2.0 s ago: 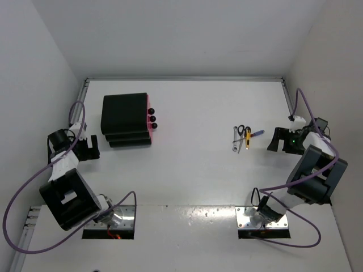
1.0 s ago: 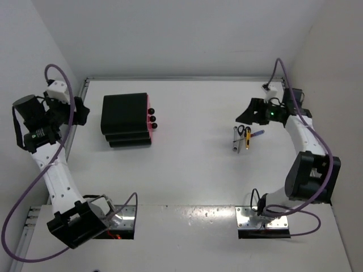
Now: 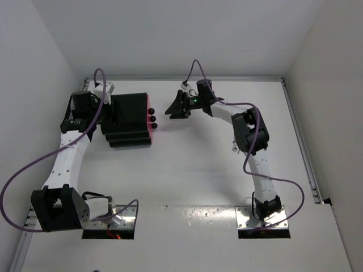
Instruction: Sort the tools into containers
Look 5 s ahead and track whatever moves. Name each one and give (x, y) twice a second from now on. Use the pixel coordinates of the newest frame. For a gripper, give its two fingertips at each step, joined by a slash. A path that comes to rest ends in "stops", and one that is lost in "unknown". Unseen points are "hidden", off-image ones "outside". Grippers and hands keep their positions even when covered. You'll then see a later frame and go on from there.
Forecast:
pink drawer with black knob: (137, 127) (137, 127) (137, 127) (137, 127) (143, 127) (163, 126) (166, 127) stops
robot's left gripper: (111, 114)/(123, 116) (110, 114)/(123, 116) (111, 114)/(124, 117) (111, 113)/(124, 116) (111, 112)/(124, 115) (111, 112)/(123, 114) (111, 112)/(123, 114) (108, 113)/(125, 116) (101, 86)/(122, 94) (103, 91)/(123, 99) (104, 92)/(124, 99)
robot's right gripper: (166, 114)/(170, 117) (159, 122)/(161, 127) (156, 124)/(158, 129) (154, 125)/(156, 129) (159, 125)/(160, 128) (180, 123)/(181, 126) (184, 125)/(187, 129) (214, 112)/(218, 114) (252, 126)/(255, 124) (264, 132)/(267, 130) (268, 133)/(269, 124)

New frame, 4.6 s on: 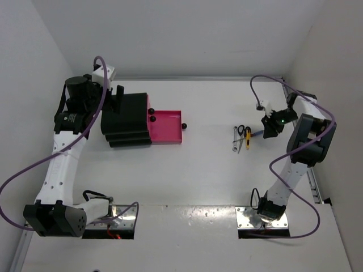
blue-handled screwdriver: (251, 135) (251, 135) (251, 135) (251, 135) (249, 137) (249, 130) (203, 118) (186, 123) (176, 126) (171, 124) (170, 127)
yellow utility knife: (248, 138) (248, 138) (248, 138) (248, 138) (247, 139) (251, 149) (250, 150) hidden hidden hidden hidden
robot's left gripper: (103, 91)/(123, 99) (105, 93)/(124, 100) (107, 96)/(126, 102) (108, 97)/(127, 102) (109, 97)/(128, 103) (109, 99)/(128, 104) (109, 102)/(128, 107) (110, 104)/(129, 109) stops
robot's right gripper: (264, 137)/(266, 134) (266, 134)/(266, 124) (260, 137)/(259, 127) (258, 136)/(257, 132) (258, 137)/(258, 136) (261, 130)/(261, 129) (212, 123)/(213, 121) (191, 130)/(192, 129) (183, 130)/(184, 129) (177, 128)/(177, 127) (175, 129)/(176, 129)

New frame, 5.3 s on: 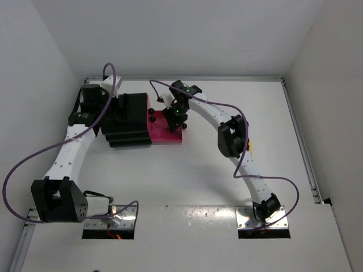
pink drawer with black knob: (166, 127) (166, 127) (166, 127) (166, 127) (166, 127) (166, 127) (165, 127) (157, 127) (150, 127) (143, 127) (137, 127)
blue-handled screwdriver: (169, 129) (169, 129) (168, 129) (168, 129) (168, 129) (168, 129) (167, 129) (158, 129) (151, 130) (144, 130) hidden
robot's left gripper: (111, 105)/(129, 109) (98, 102)/(117, 103) (84, 104)/(100, 102) (90, 112)/(102, 110) (91, 116)/(104, 113) (92, 115)/(105, 113) (93, 114)/(106, 113) (97, 112)/(109, 112) (101, 111)/(113, 111) (104, 110)/(116, 111) (104, 110)/(116, 111)
robot's right gripper: (172, 131)/(176, 128) (176, 123)/(182, 118) (199, 121)/(201, 122) (192, 121)/(194, 124) (190, 123)/(193, 127) (184, 126)/(187, 129) (182, 126)/(184, 128) (175, 127)/(176, 129) (168, 126)/(169, 128) (160, 127)/(161, 129) (154, 126)/(155, 129)

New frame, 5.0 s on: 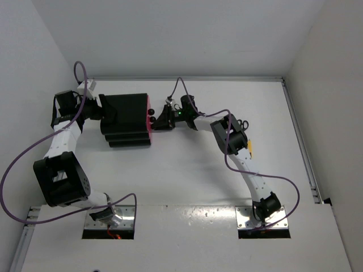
black drawer cabinet: (126, 120) (130, 119) (142, 120) (147, 120) (152, 120) stops
pink drawer with black knob: (137, 127) (139, 126) (149, 127) (154, 128) (158, 128) stops
pink drawer with black knob: (134, 120) (137, 120) (149, 121) (154, 121) (158, 121) stops
robot's left gripper: (104, 110)/(116, 111) (109, 106)/(121, 108) (121, 105)/(133, 108) (130, 106)/(140, 108) (132, 107)/(143, 109) (131, 108)/(142, 110) (120, 108)/(133, 110) (128, 105)/(138, 110) (140, 116)/(149, 121) (140, 113)/(150, 118) (141, 111)/(152, 116)
robot's right gripper: (153, 126)/(155, 129) (157, 129)/(159, 133) (172, 120)/(174, 124) (176, 116)/(178, 121) (176, 109)/(178, 114) (177, 107)/(179, 111) (204, 97)/(205, 102) (198, 120)/(200, 125) (183, 117)/(185, 122) (180, 117)/(182, 122) (175, 117)/(177, 122)

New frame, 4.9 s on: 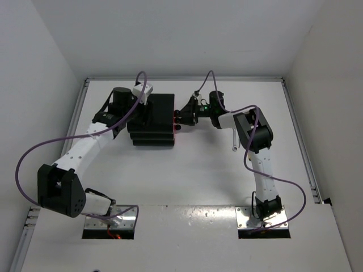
pink drawer with black knob: (159, 120) (159, 120) (164, 120) (176, 121) (186, 122) stops
robot's left gripper: (141, 111)/(152, 116) (142, 110)/(153, 115) (142, 110)/(152, 115) (141, 110)/(152, 115) (141, 110)/(152, 114) (141, 109)/(152, 114) (140, 109)/(153, 115) (138, 106)/(152, 113) (134, 106)/(150, 112) stops
robot's right gripper: (175, 117)/(177, 122) (176, 120)/(177, 124) (181, 120)/(181, 123) (195, 121)/(196, 123) (203, 124)/(204, 126) (204, 124)/(205, 129) (216, 118)/(218, 122) (238, 117)/(240, 118) (242, 121)/(246, 122) stops

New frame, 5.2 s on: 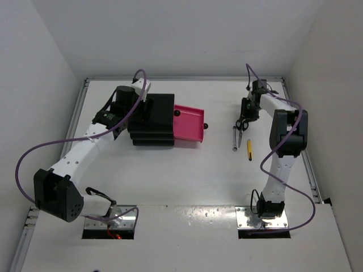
black-handled scissors: (242, 131) (242, 131) (238, 121) (220, 112) (200, 111) (192, 114) (189, 117) (188, 119) (188, 121) (188, 124) (188, 124)
robot's right gripper: (241, 121)/(245, 122) (242, 123)/(243, 123) (238, 114)/(239, 114) (211, 97)/(212, 96) (196, 98)/(196, 97) (190, 102)/(191, 102) (186, 107)/(187, 107) (184, 108)/(185, 107) (182, 110)/(184, 109) (181, 112)/(184, 110) (205, 97)/(213, 96)

